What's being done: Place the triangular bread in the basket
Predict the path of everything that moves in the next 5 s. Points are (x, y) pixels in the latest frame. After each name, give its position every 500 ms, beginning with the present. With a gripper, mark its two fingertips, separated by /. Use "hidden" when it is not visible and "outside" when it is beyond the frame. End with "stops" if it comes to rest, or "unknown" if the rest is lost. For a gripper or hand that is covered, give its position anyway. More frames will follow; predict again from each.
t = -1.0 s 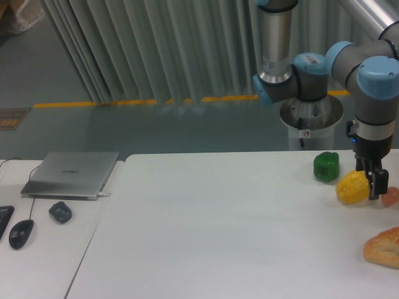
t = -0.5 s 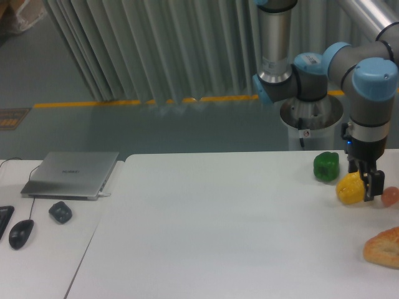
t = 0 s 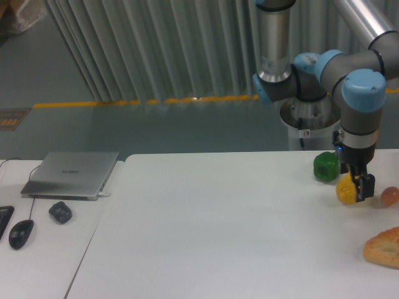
triangular bread: (388, 249) (388, 249) (388, 249) (388, 249) (387, 248) (385, 242) (380, 211) (396, 188) hidden hidden hidden
gripper: (359, 200)/(344, 174) (389, 211)/(366, 188) outside/(381, 218) outside/(385, 232) outside/(385, 237) (397, 249)/(387, 238) (378, 209)/(368, 198) outside outside outside outside

